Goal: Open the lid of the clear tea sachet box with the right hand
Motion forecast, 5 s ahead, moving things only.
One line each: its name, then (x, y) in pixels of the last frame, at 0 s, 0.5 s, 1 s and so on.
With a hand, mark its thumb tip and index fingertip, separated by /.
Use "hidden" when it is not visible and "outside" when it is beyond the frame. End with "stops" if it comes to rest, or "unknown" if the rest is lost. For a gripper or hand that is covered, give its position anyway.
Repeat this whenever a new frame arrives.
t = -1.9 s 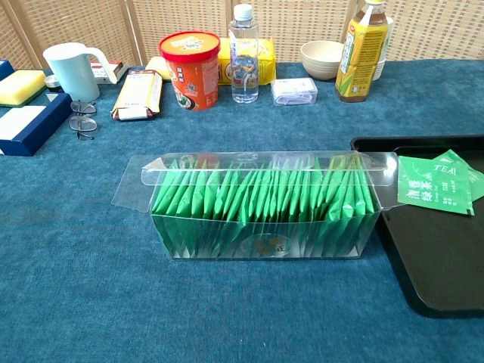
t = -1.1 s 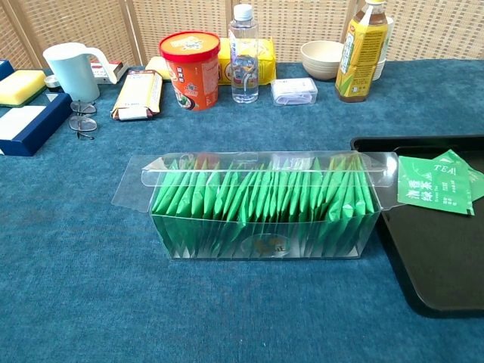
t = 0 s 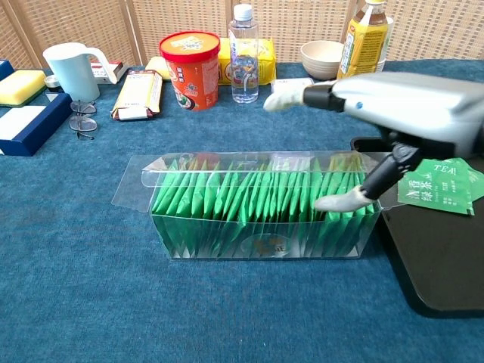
clear tea sachet box with hinged lid: (262, 204) (262, 204) (262, 188) (262, 179) (262, 172) (274, 165) (277, 168) (278, 172) stops
green tea sachet: (286, 206) (286, 206) (287, 204) (287, 204) (288, 205) (299, 197) stops
five-fingered robot hand: (316, 205)/(266, 107) (291, 194)/(256, 124) (285, 133)/(266, 117) (286, 109)/(276, 113) (291, 95)/(289, 113) (293, 87)/(288, 103) (295, 96)/(266, 70) (290, 121)/(245, 52) (289, 131)/(229, 40) (314, 172)/(239, 94) (305, 189)/(234, 135)

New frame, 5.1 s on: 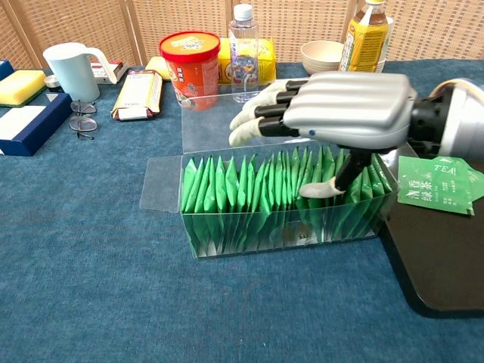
clear tea sachet box with hinged lid: (278, 175) (278, 175) (270, 173) (265, 171) (265, 171) stops
green tea sachet: (297, 195) (290, 196) (278, 194) (272, 192) (271, 191) (270, 191) (266, 180) (263, 171) (261, 164) (259, 162) (268, 149)
five-fingered robot hand: (301, 191)/(232, 143) (288, 194)/(238, 159) (277, 190)/(235, 157) (270, 184)/(251, 160) (268, 182)/(251, 159) (267, 186)/(249, 164) (255, 174)/(250, 154) (248, 165)/(243, 151) (244, 154)/(236, 151) (241, 149)/(233, 152) (251, 122)/(245, 131)

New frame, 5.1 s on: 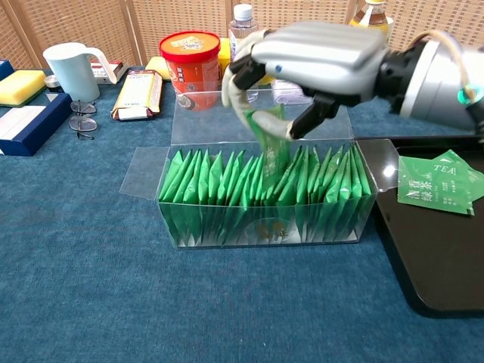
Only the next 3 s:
green tea sachet: (271, 146) (326, 88) (434, 54) (481, 96) (453, 158) (424, 196) (425, 200)
five-fingered robot hand: (254, 116)/(249, 126) (312, 49)/(306, 63) (431, 13)/(419, 26) (478, 59)/(465, 72) (476, 101)/(447, 85) outside outside

